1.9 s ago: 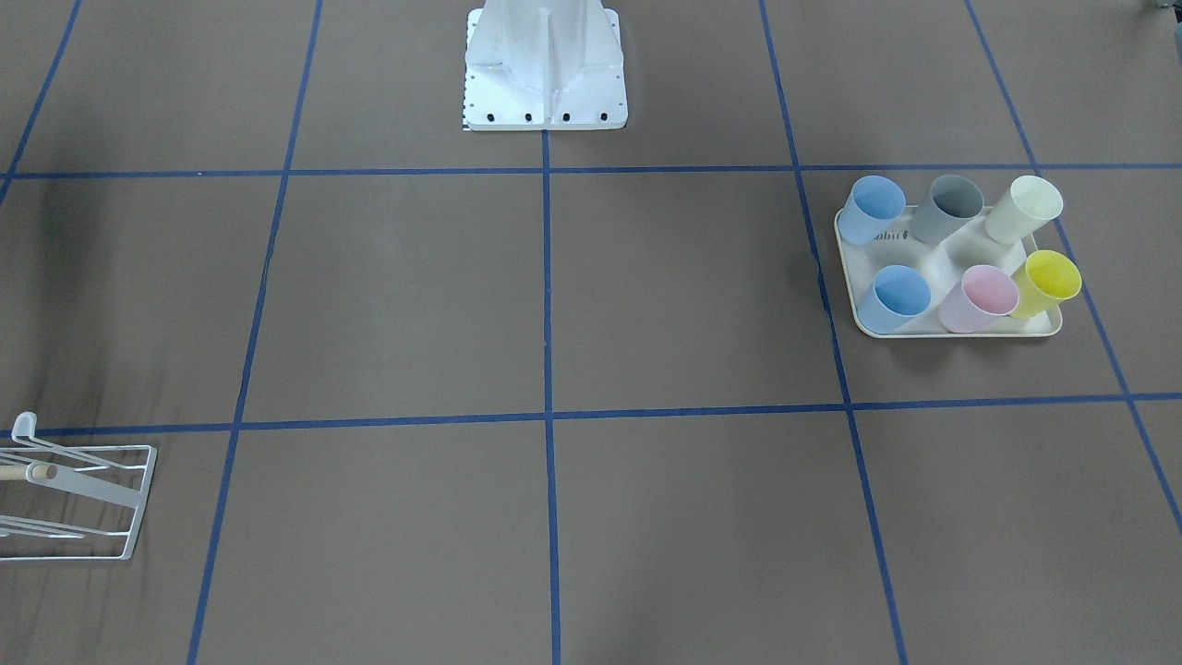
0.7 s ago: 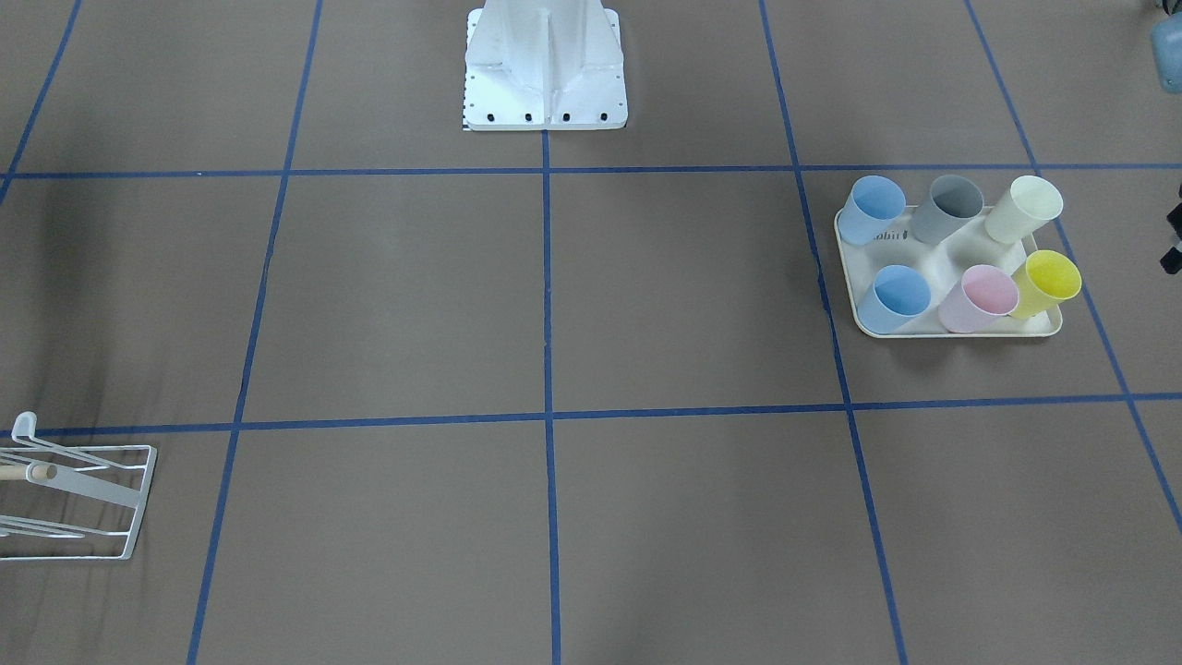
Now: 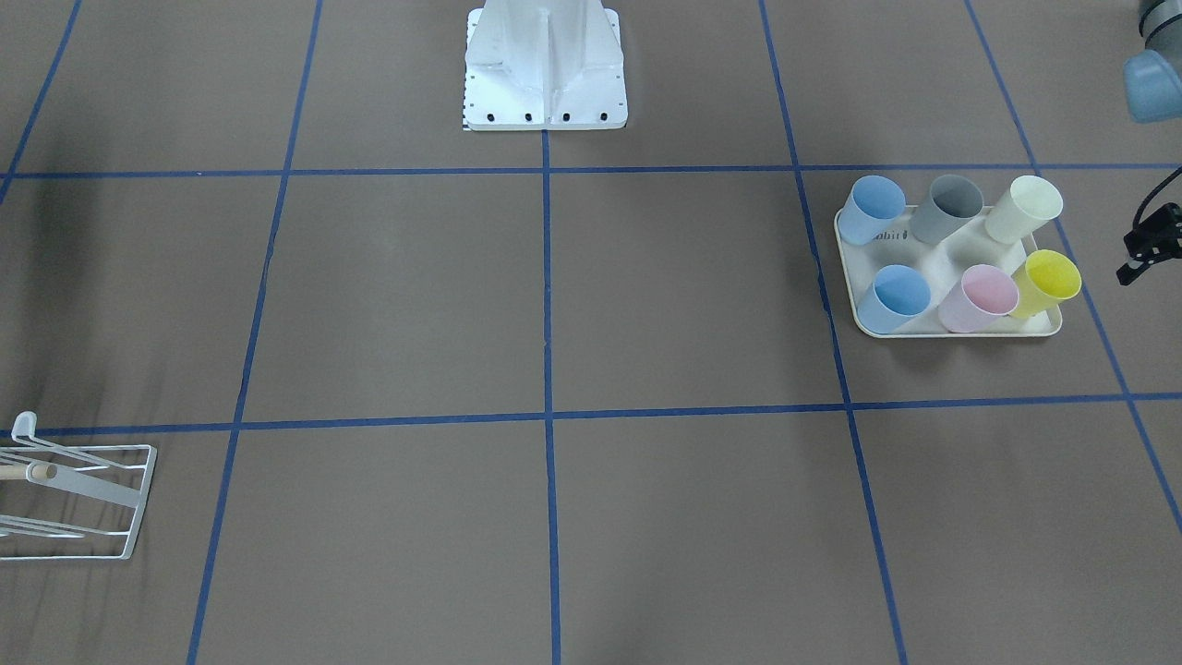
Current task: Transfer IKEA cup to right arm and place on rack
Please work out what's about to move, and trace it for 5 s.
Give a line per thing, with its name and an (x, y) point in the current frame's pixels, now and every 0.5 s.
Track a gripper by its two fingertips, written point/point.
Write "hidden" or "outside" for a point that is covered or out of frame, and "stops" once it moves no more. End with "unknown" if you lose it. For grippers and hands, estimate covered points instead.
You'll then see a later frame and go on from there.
yellow cup: (1043, 284) (1043, 284) (1043, 284) (1043, 284) (1043, 284) (1066, 277) (1096, 266) (1093, 269) (980, 256) (820, 235) (661, 215)
robot's left gripper: outside/(1125, 280) (1147, 302)/(1079, 288) (1127, 291)/(1062, 277) (1109, 286)/(1046, 271) (1093, 285)/(1049, 275) (1069, 279)/(1068, 278) (1142, 263)/(1140, 263) (1146, 264)/(1145, 264) (1028, 253)/(1026, 252) (816, 247)/(815, 246) (667, 219)/(666, 218)
robot's right gripper: outside outside outside outside outside outside outside outside (10, 276)/outside (100, 292)/(45, 312) (236, 306)/(188, 323)

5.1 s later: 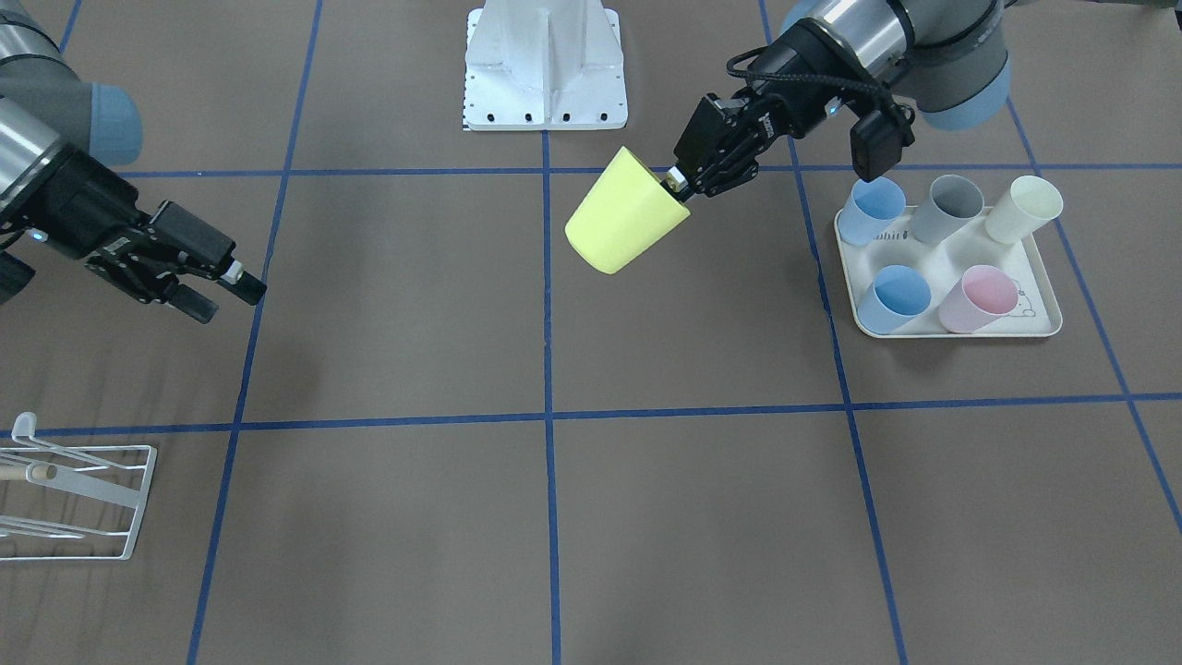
yellow cup: (626, 211) (602, 175) (575, 146) (549, 118) (535, 115) (517, 119) (505, 123) stops
robot's left gripper: (652, 212)/(651, 211) (625, 184)/(625, 183) (612, 166)/(612, 165) (567, 132)/(567, 131) (556, 132)/(556, 131) (540, 132)/(540, 131) (527, 139)/(526, 138) (526, 137)/(526, 136) (525, 136)/(525, 135) (523, 135)/(522, 134) (524, 138)/(521, 125)
robot's right gripper: (265, 297)/(219, 315) (392, 206)/(374, 242) (432, 129)/(441, 180) (443, 121)/(460, 173) (457, 114)/(475, 166) (464, 111)/(484, 163) (471, 109)/(491, 161) (472, 111)/(493, 163) (471, 112)/(492, 165) (473, 114)/(494, 164) (485, 124)/(500, 161)

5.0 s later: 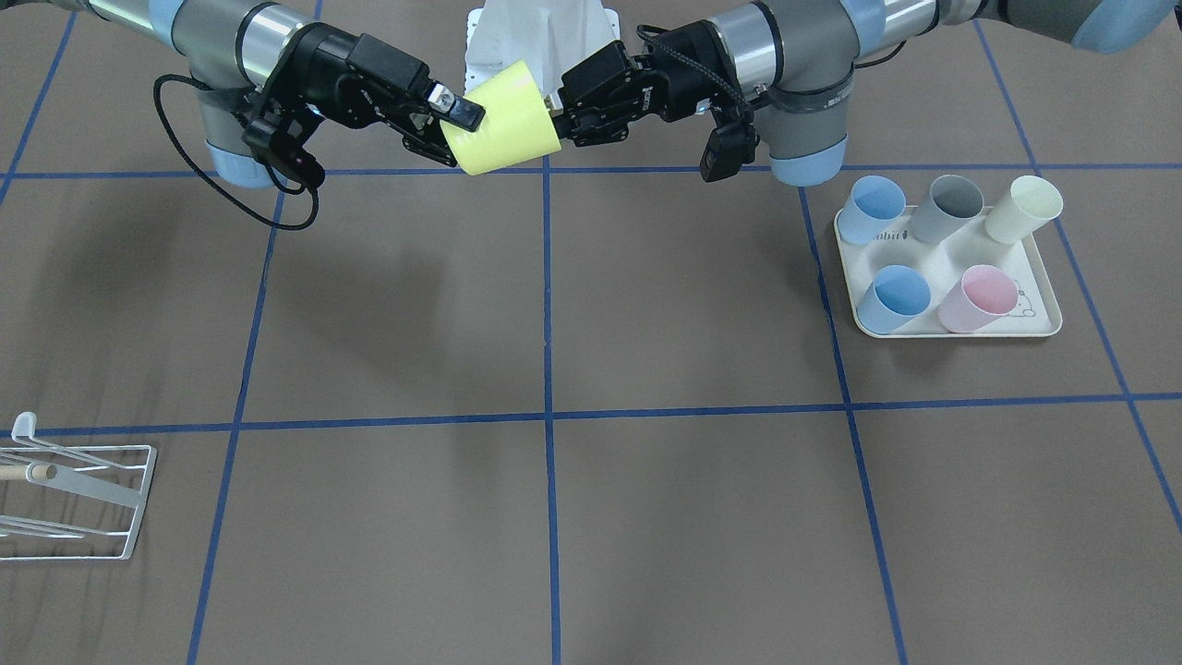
yellow cup: (502, 118) (477, 137) (411, 189) (311, 269) (213, 332) (125, 332) (65, 336) (39, 344) (12, 351) (4, 363) (1, 376)
robot's left gripper: (524, 138)/(520, 125) (547, 155)/(538, 115) (570, 177)/(559, 135) (588, 196)/(576, 151) (606, 229)/(586, 182) (657, 300)/(614, 257) (735, 365)/(671, 332) (865, 388)/(792, 359) (1028, 397)/(942, 370) (1089, 391)/(999, 365) (1093, 381)/(1004, 357)
robot's right gripper: (484, 124)/(500, 161) (475, 125)/(491, 162) (392, 213)/(394, 249) (307, 295)/(296, 324) (202, 332)/(181, 357) (109, 332)/(78, 356) (58, 333)/(16, 356) (21, 347)/outside (1, 356)/outside outside outside

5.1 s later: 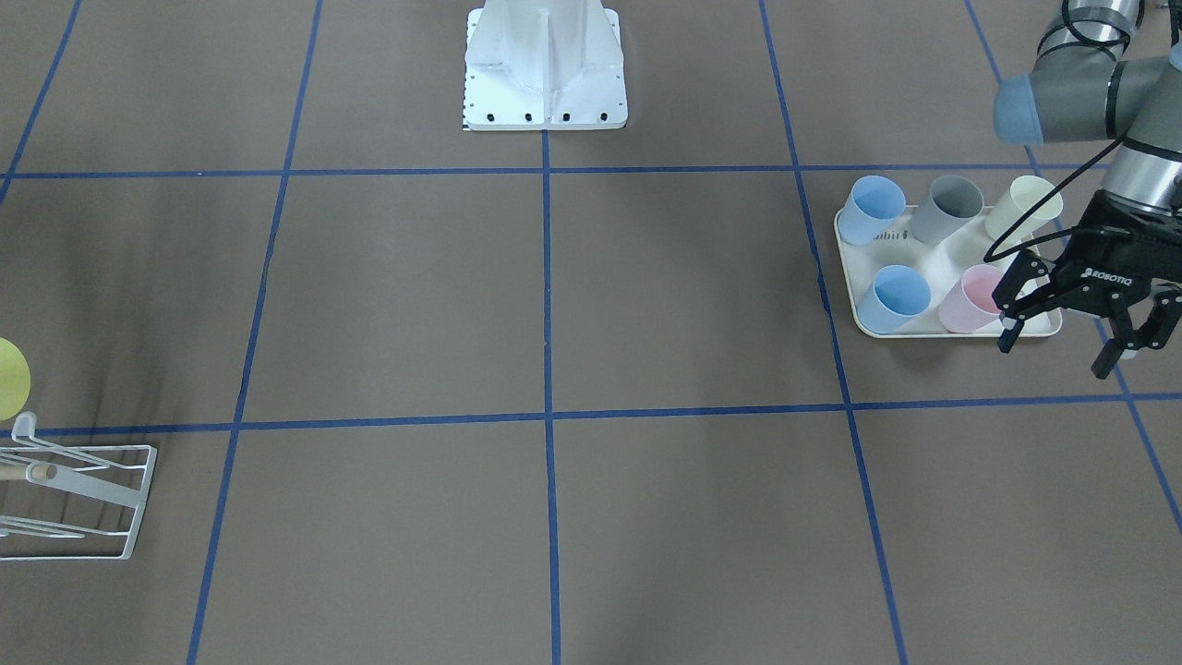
yellow cup: (0, 379) (5, 391) (10, 403) (15, 413) (22, 420) (29, 426) (40, 429) (50, 431) stops
robot's left gripper: (1094, 376)/(1005, 352) (1097, 366)/(1008, 342) (1096, 364)/(1007, 339) (1095, 364)/(1006, 339) (1094, 365)/(1005, 340) (1095, 365)/(1006, 341) (1106, 363)/(1015, 337) (1126, 339)/(1042, 312) (1128, 294)/(1053, 272) (1150, 240)/(1079, 217) (1137, 204)/(1074, 185)
robot's right gripper: outside outside (2, 417)/outside (12, 424)/outside (18, 428)/outside (23, 424)/outside (34, 412)/outside (53, 376)/outside (91, 331)/(4, 345) (119, 309)/(36, 326) (120, 296)/(36, 317)

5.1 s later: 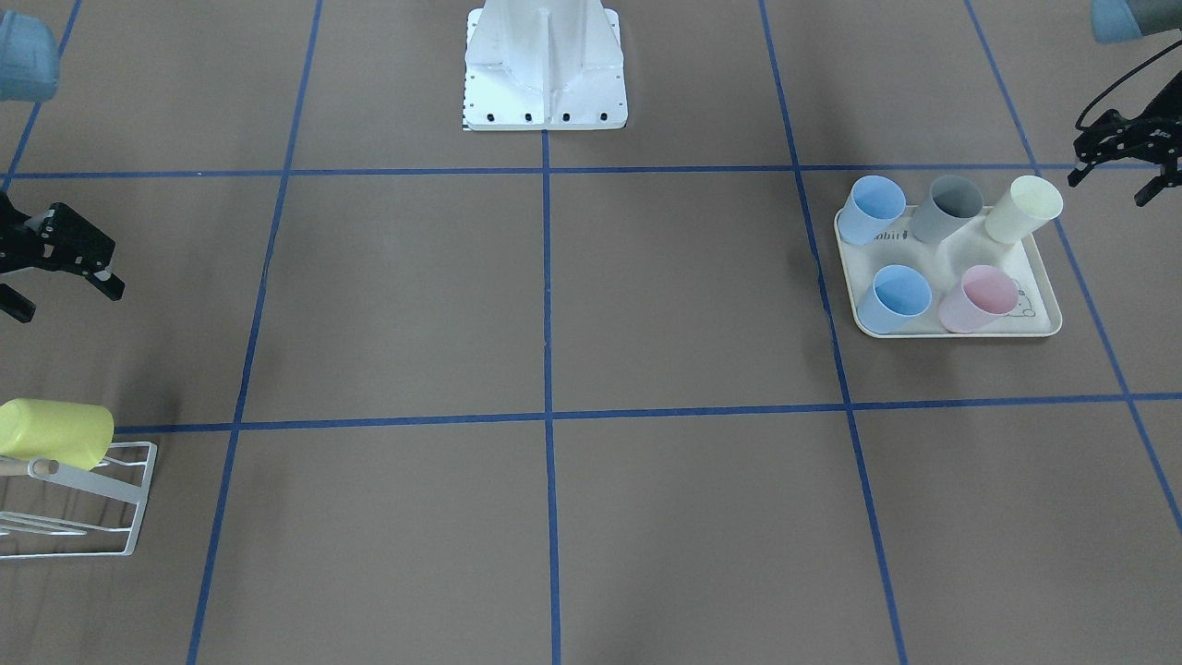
white cup: (1023, 209) (1023, 209) (1023, 209) (1026, 208) (1033, 207) (1040, 205) (1074, 230) (1072, 260) (956, 282) (844, 289) (742, 247)
robot's left gripper: (1136, 203)/(1073, 184) (1115, 210)/(1056, 192) (1086, 212)/(1031, 194) (1068, 212)/(1025, 198) (1044, 208)/(1042, 208) (1052, 208)/(1050, 208) (1114, 222)/(1113, 221) (1124, 273)/(1122, 272) (1029, 311)/(1027, 310) (864, 298)/(862, 298) (743, 266)/(741, 265)
robot's right gripper: (119, 295)/(36, 316) (115, 291)/(32, 311) (116, 291)/(33, 311) (116, 291)/(34, 311) (117, 291)/(35, 311) (119, 292)/(36, 312) (121, 292)/(38, 313) (131, 284)/(51, 302) (159, 274)/(88, 292) (192, 268)/(127, 286) (229, 243)/(179, 262)

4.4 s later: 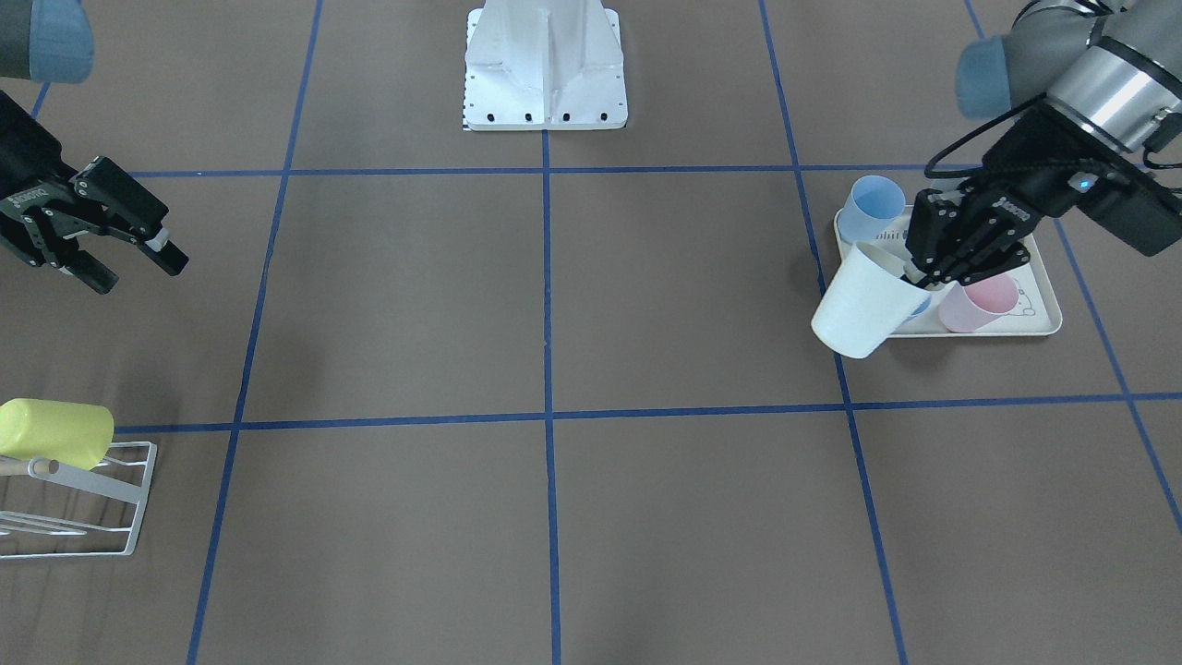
white cup: (868, 299) (766, 257) (664, 214) (569, 173) (548, 146) (539, 140) (529, 134) (509, 132) (489, 131) stops
robot's left gripper: (898, 305)/(896, 304) (766, 273)/(764, 272) (656, 242)/(655, 241) (590, 190)/(589, 189) (560, 167)/(560, 165) (553, 164)/(553, 162) (541, 161)/(541, 159) (504, 155)/(503, 154) (500, 154)/(499, 153) stops
robot's right gripper: (182, 270)/(115, 288) (223, 251)/(168, 269) (251, 218)/(212, 240) (285, 191)/(257, 214) (304, 170)/(303, 199) (369, 131)/(388, 167) (393, 120)/(418, 156) (396, 119)/(424, 158) (415, 127)/(439, 163) (425, 123)/(449, 160) (428, 133)/(451, 169)

